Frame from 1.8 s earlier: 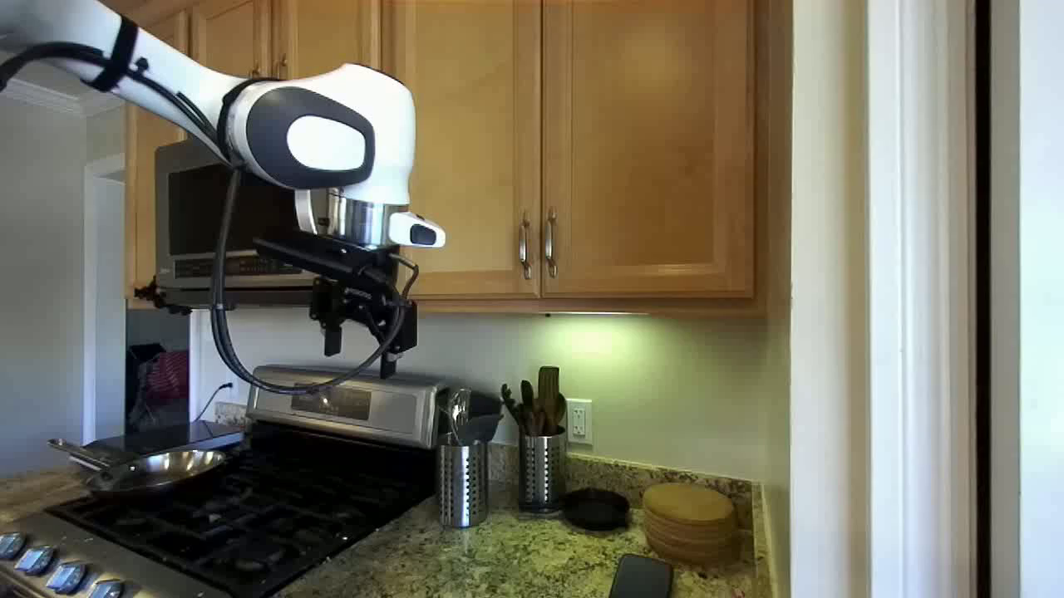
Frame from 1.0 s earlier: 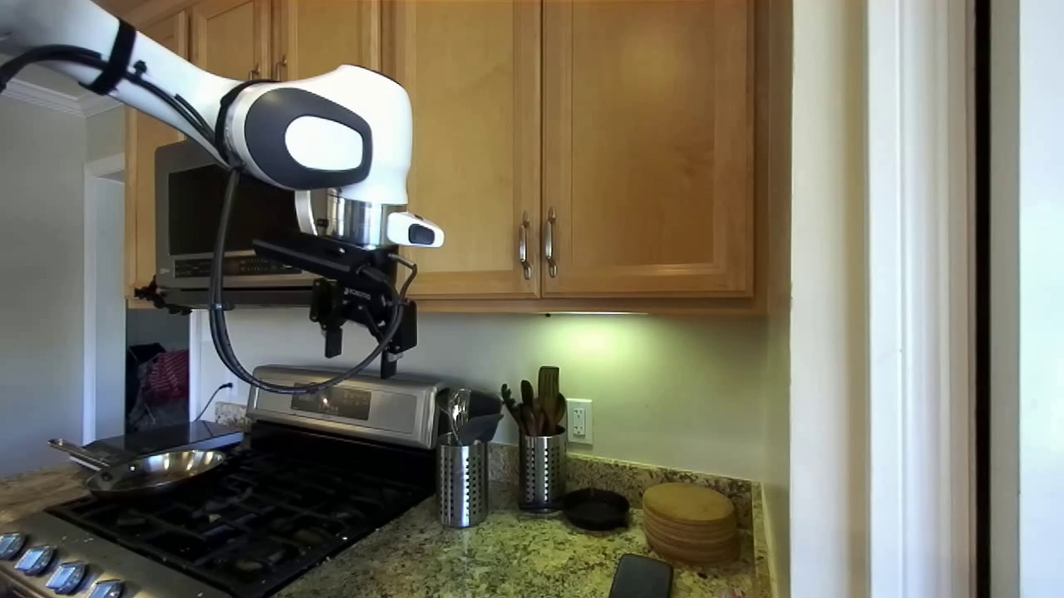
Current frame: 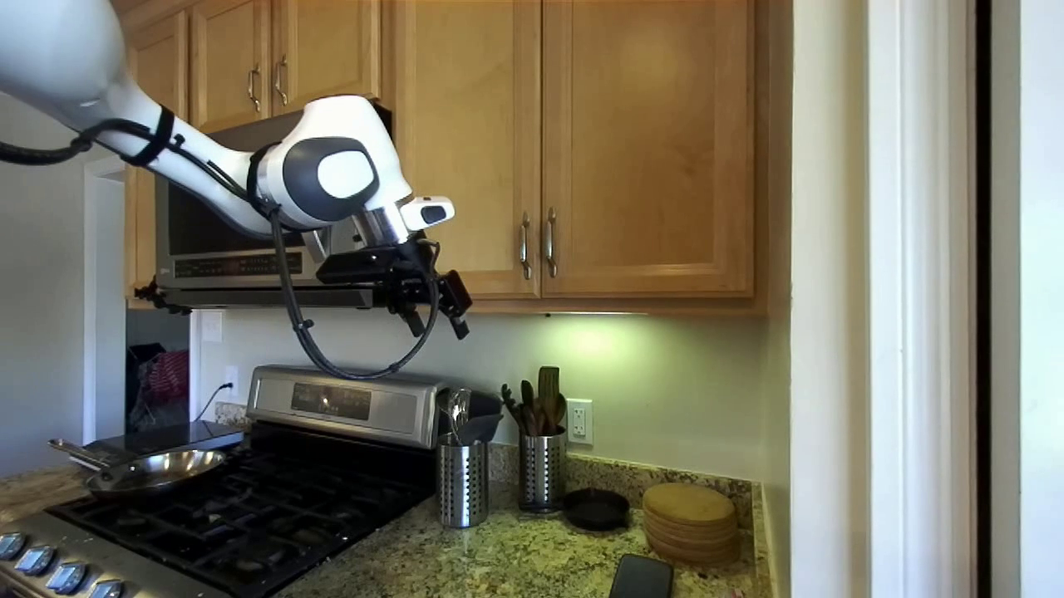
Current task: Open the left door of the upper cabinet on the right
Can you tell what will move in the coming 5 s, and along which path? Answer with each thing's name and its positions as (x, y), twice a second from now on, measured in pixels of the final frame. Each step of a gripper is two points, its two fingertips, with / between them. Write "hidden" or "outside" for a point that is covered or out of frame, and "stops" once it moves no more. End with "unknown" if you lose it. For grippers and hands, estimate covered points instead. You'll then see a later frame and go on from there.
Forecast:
gripper: (463, 336)/(422, 335) (482, 306)/(442, 307) (483, 303)/(443, 304) (496, 267)/(457, 270) (500, 243)/(464, 245) (509, 244)/(476, 246) (521, 254)/(496, 256) (541, 245)/(503, 251) (527, 251)/(508, 252) (531, 248)/(505, 251) (530, 247)/(523, 248)

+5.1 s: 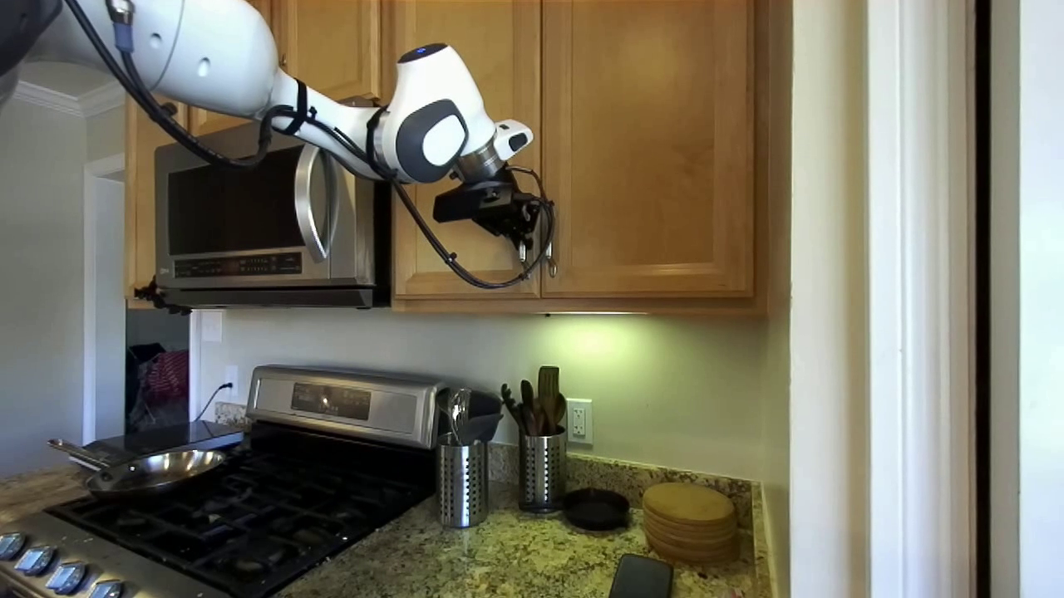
wooden cabinet door with metal handle: (465, 146) (464, 146) (457, 146) (446, 146) (432, 146) (401, 146) (353, 146) (348, 146) (368, 146) stops
gripper: (530, 247)/(523, 248) (526, 246)/(519, 247) (508, 242)/(502, 244) (484, 239)/(478, 240) (455, 235)/(448, 237) (398, 231)/(392, 234) (304, 227)/(296, 231) (301, 227)/(271, 238) (338, 228)/(289, 238) (347, 234)/(297, 241) (355, 217)/(303, 227)

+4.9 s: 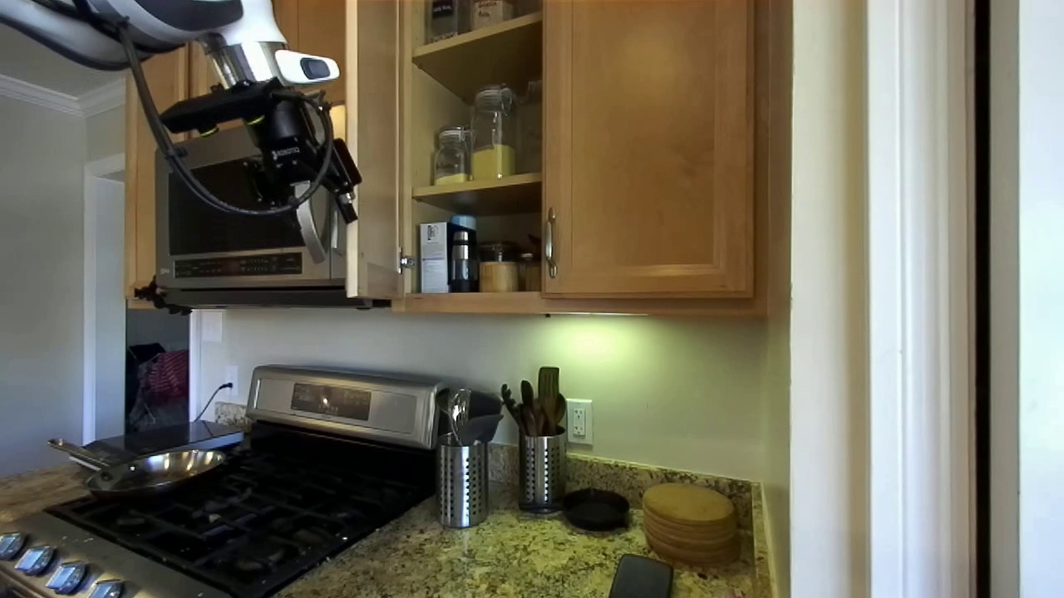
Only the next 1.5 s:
gripper: (352, 221)/(300, 230) (383, 212)/(331, 226) (409, 253)/(356, 263) (413, 258)/(360, 268)

